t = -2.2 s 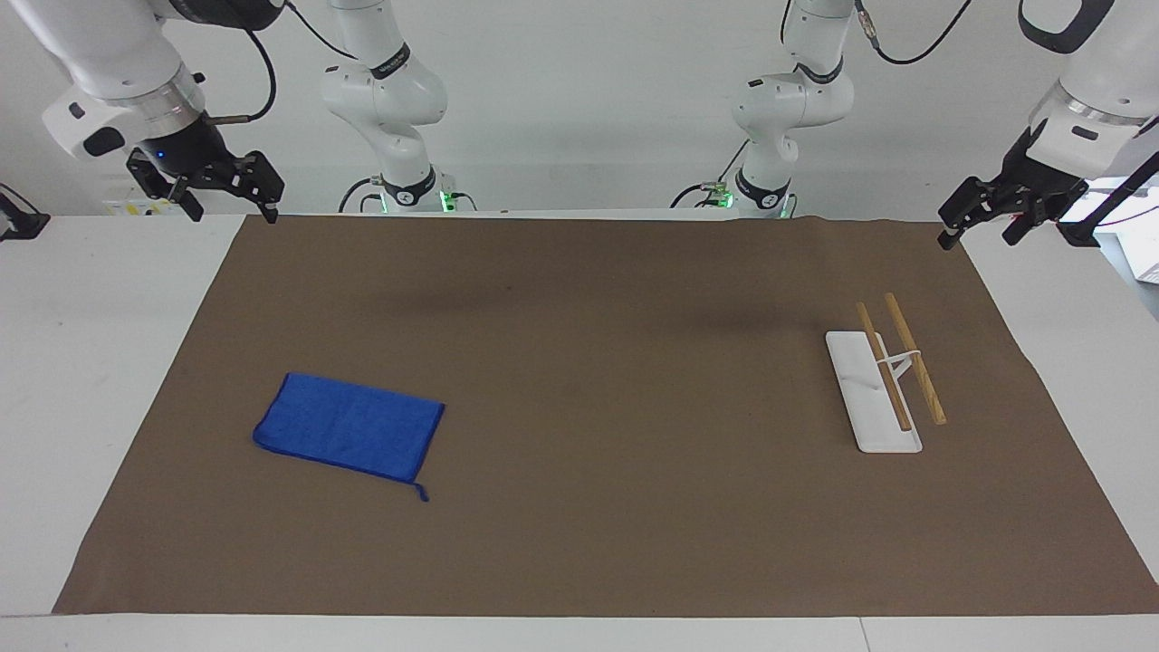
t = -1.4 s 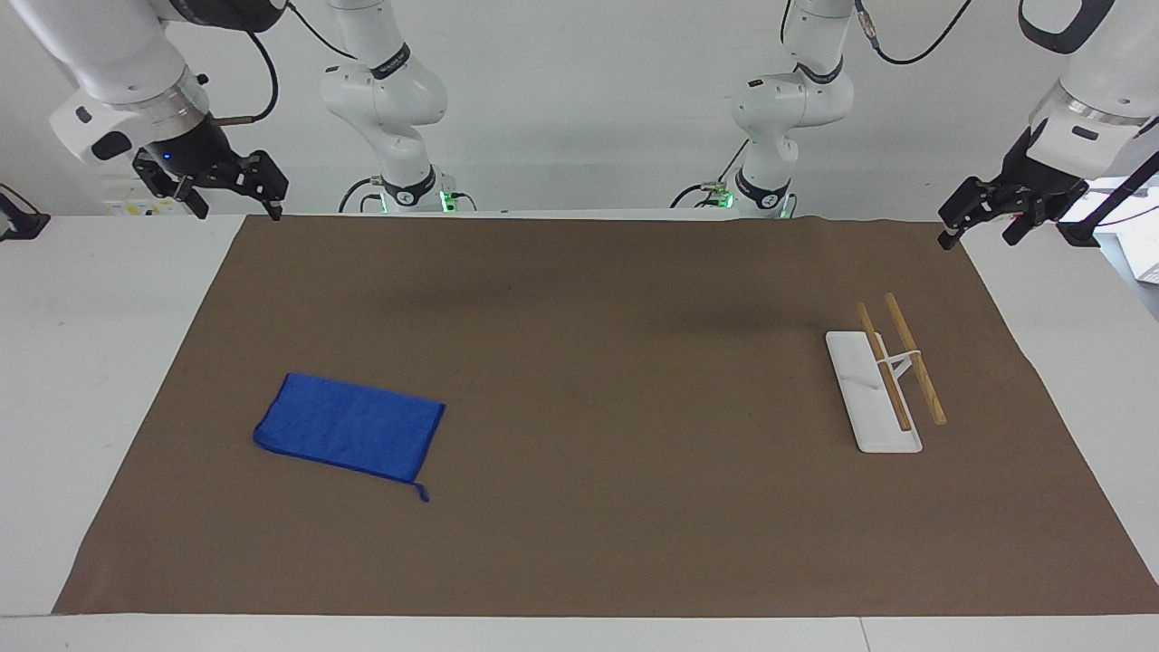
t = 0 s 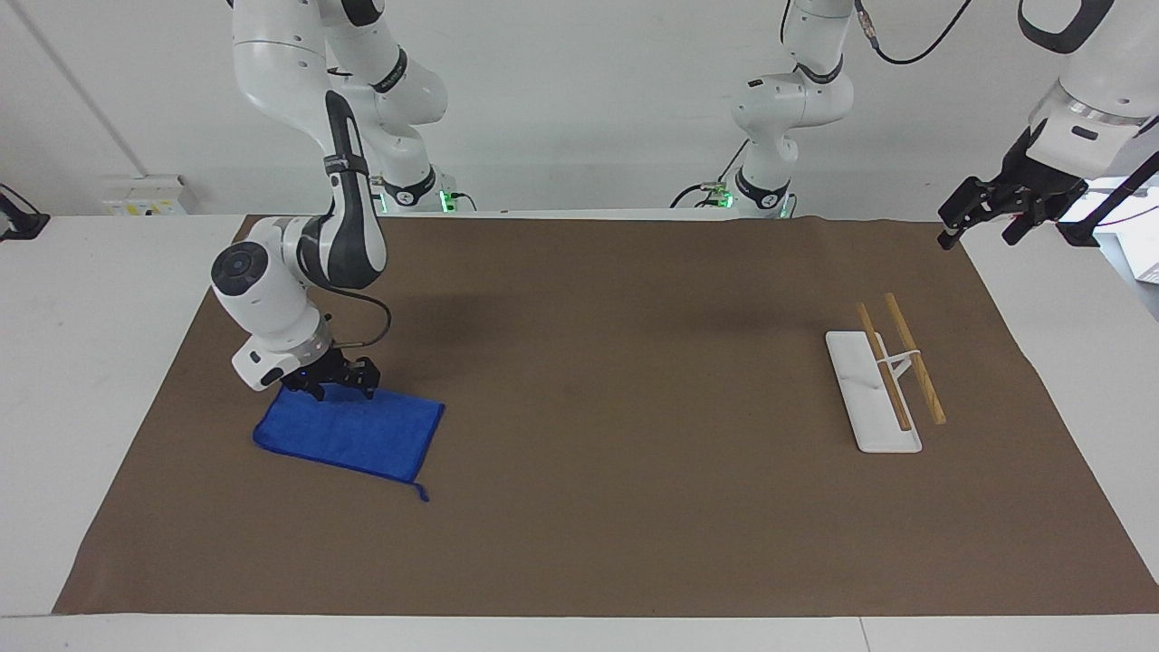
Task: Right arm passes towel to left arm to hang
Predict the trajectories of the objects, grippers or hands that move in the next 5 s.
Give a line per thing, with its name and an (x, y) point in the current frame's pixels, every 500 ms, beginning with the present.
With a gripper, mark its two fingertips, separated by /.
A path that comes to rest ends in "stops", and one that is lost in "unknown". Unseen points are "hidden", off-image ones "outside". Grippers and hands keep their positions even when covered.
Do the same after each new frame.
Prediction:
blue towel: (351, 427) (351, 427) (351, 427) (352, 427) (358, 425) (452, 381) (553, 335) (647, 321) (681, 307) (705, 300) (703, 299)
left gripper: (321, 398)/(369, 397) (324, 401)/(366, 400) (332, 405)/(369, 405) (341, 406)/(364, 406) (352, 399)/(359, 399) (442, 354)/(448, 352) (541, 311)/(544, 306) (640, 291)/(643, 286) (682, 278)/(685, 272) (705, 270)/(708, 264) (706, 270)/(710, 264)
right gripper: (944, 246)/(1009, 243) (944, 246)/(1009, 243) (944, 246)/(1009, 243) (944, 246)/(1009, 243) (944, 246)/(1009, 243) (925, 232)/(987, 226) (898, 220)/(953, 214) (826, 250)/(835, 250) (792, 275)/(806, 268) (775, 295)/(787, 286) (763, 303)/(776, 293)

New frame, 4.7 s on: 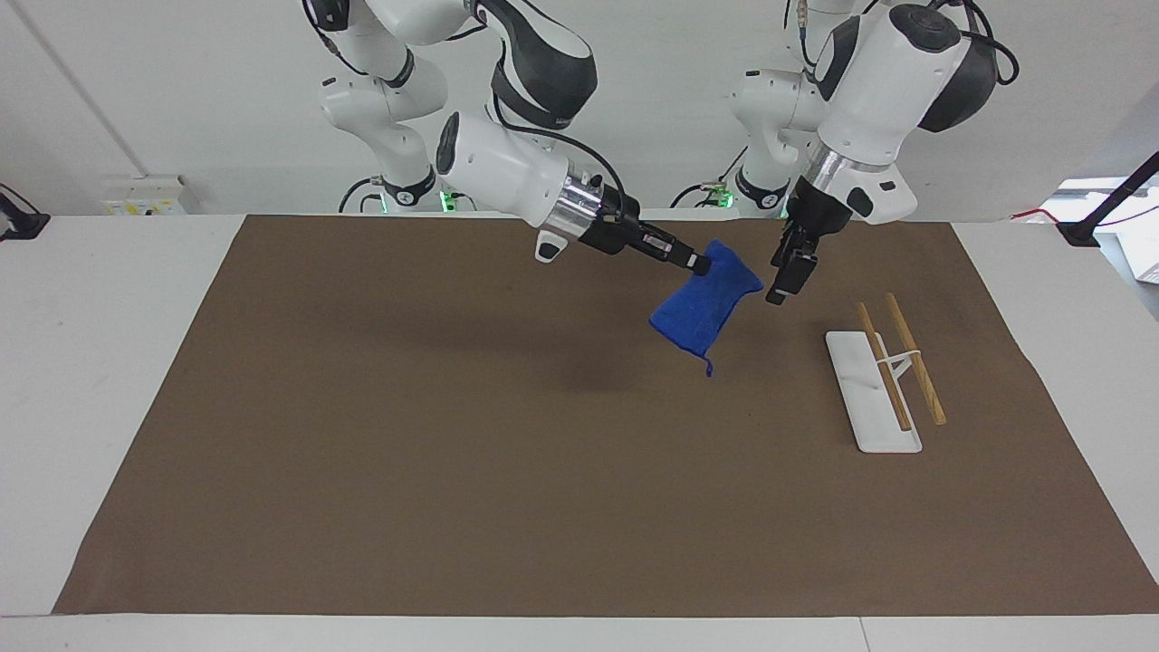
blue towel: (704, 299) (703, 299) (701, 299) (708, 312) (753, 318) (806, 331) (889, 344) (924, 354) stops
left gripper: (706, 270)/(710, 264) (706, 270)/(710, 264) (706, 271)/(710, 264) (706, 274)/(711, 265) (702, 282)/(708, 272) (553, 341)/(592, 341) (362, 337)/(429, 343) (249, 266)/(324, 276) (225, 228)/(301, 238) (225, 228)/(301, 235) (222, 219)/(298, 226)
right gripper: (771, 302)/(784, 292) (757, 304)/(769, 293) (752, 297)/(761, 291) (756, 289)/(762, 287) (784, 282)/(791, 283) (854, 287)/(861, 289) (972, 300)/(980, 301) (1023, 326)/(1030, 328) (1016, 343)/(1023, 345) (1011, 338)/(1018, 339) (1001, 336)/(1008, 337)

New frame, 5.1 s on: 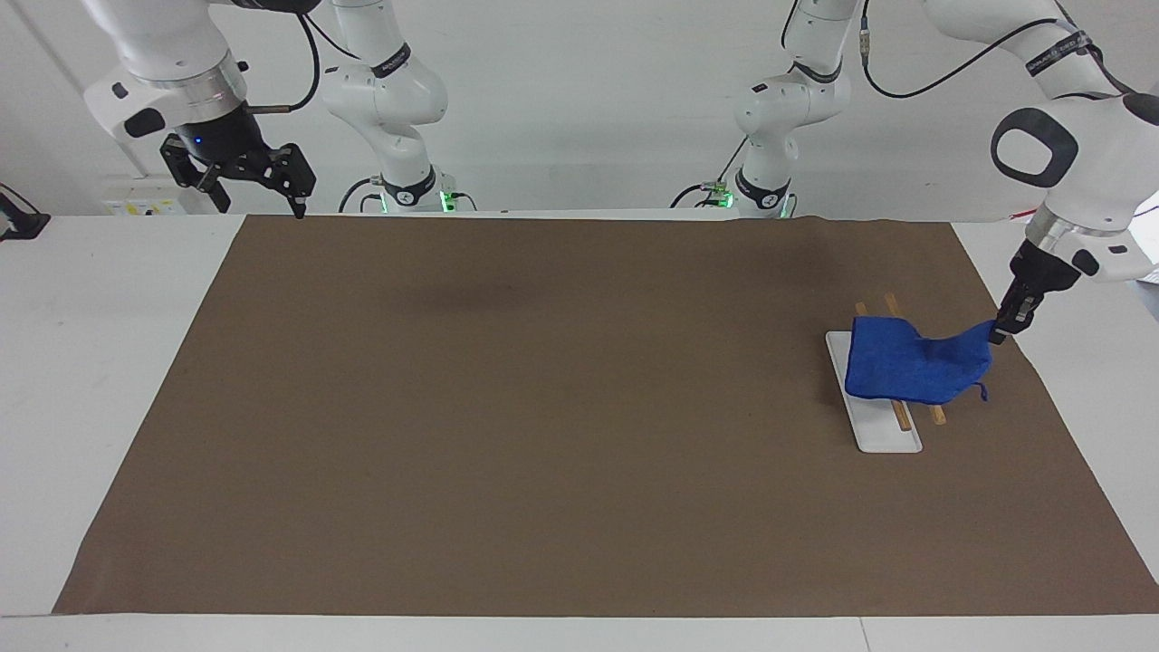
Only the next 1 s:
right gripper: (992, 340)/(1000, 340) (976, 355)/(985, 357) (954, 275)/(963, 278)

